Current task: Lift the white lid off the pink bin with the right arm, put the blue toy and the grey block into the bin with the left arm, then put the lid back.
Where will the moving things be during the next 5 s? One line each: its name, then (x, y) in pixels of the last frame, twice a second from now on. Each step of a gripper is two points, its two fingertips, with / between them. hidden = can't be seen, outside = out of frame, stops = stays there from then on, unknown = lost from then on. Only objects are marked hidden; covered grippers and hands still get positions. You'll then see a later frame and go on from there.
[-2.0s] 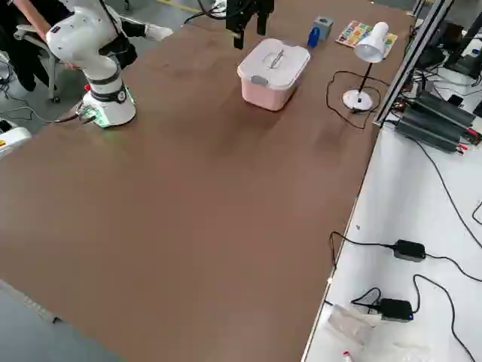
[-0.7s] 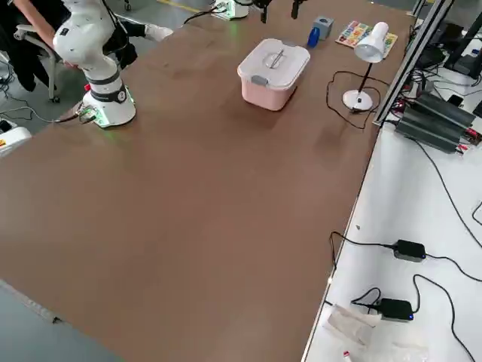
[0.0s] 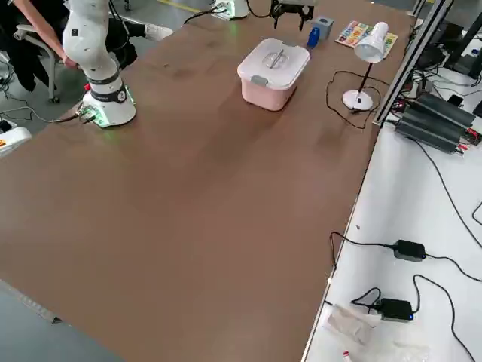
robot's right gripper: (276, 27)/(300, 29) (271, 43)/(292, 46) (271, 50)/(291, 53) (275, 53)/(295, 56) (276, 58)/(296, 60) (276, 61)/(295, 64) (274, 58)/(294, 61) (275, 59)/(290, 62) (273, 59)/(284, 61) (278, 58)/(280, 59) (286, 43)/(288, 43)

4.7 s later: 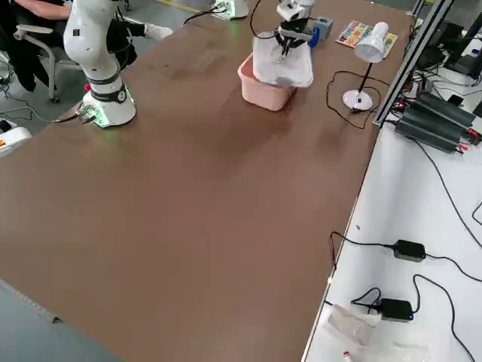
white lid: (282, 60) (282, 69) (281, 79) (279, 86) (277, 92) (275, 96) (274, 97) stops
blue toy: (313, 37) hidden hidden hidden hidden hidden hidden (325, 14) hidden hidden hidden
robot's left gripper: outside outside outside (334, 7)/(339, 2) (313, 26)/(320, 19) (310, 33)/(315, 29) (312, 35)/(316, 31) (321, 26)/(323, 23) outside (289, 20)/(289, 16) (283, 41)/(283, 34)
robot's right gripper: (283, 54)/(285, 54) (286, 42)/(288, 42) (282, 65)/(284, 65) (279, 79)/(281, 79) (277, 83)/(279, 82) (276, 85)/(278, 84) (276, 85)/(278, 85) (275, 85)/(277, 85) stops

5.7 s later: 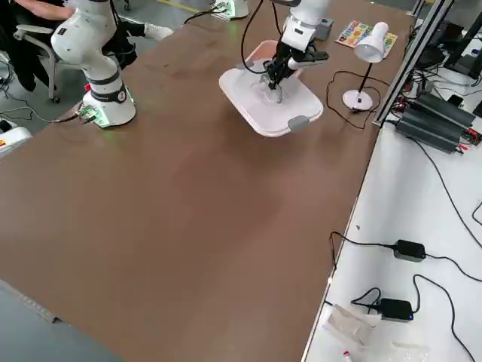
white lid: (270, 99) (270, 99) (270, 99) (270, 99) (270, 99) (271, 98) (272, 97) (273, 95) (275, 94) (277, 94) (283, 83)
grey block: (323, 27) (323, 27) (323, 27) (323, 27) (324, 27) (324, 26) (323, 15) hidden hidden hidden hidden
robot's left gripper: (316, 16)/(316, 6) (322, 20)/(322, 10) (329, 20)/(331, 12) (321, 27)/(324, 19) (321, 26)/(324, 20) (323, 24)/(324, 22) (328, 5)/(328, 3) (307, 3)/(305, 2) (291, 25)/(290, 23) (284, 34)/(283, 31) (319, 16)/(313, 8)
robot's right gripper: (272, 88)/(274, 87) (272, 88)/(274, 87) (272, 88)/(274, 88) (272, 88)/(274, 87) (272, 88)/(274, 87) (272, 88)/(273, 87) (272, 86)/(274, 86) (274, 83)/(276, 83) (276, 81)/(278, 81) (276, 84)/(278, 84) (284, 77)/(286, 77)

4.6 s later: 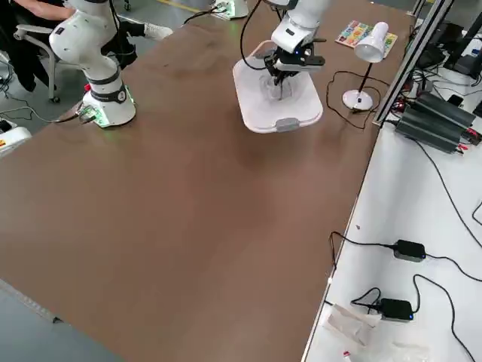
white lid: (277, 94) (285, 80) (284, 74) (282, 69) (279, 65) stops
robot's left gripper: (287, 33)/(285, 29) (328, 9)/(322, 0) outside outside outside outside outside stops
robot's right gripper: (277, 83)/(279, 83) (286, 74)/(287, 74) (285, 69)/(286, 69) (280, 57)/(282, 58) (285, 58)/(286, 59) (278, 58)/(279, 59) (278, 58)/(279, 59) (277, 58)/(278, 59) (277, 59)/(279, 60) (272, 61)/(279, 64) (267, 59)/(281, 66)

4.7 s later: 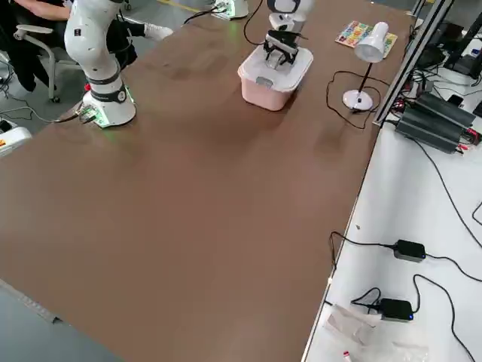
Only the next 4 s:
robot's right gripper: (268, 60)/(280, 66) (267, 57)/(281, 64) (269, 44)/(285, 51) (268, 49)/(284, 52) (277, 69)/(289, 63) (264, 98)/(273, 84) (240, 68)/(257, 54) (233, 42)/(253, 31) (234, 46)/(254, 34)

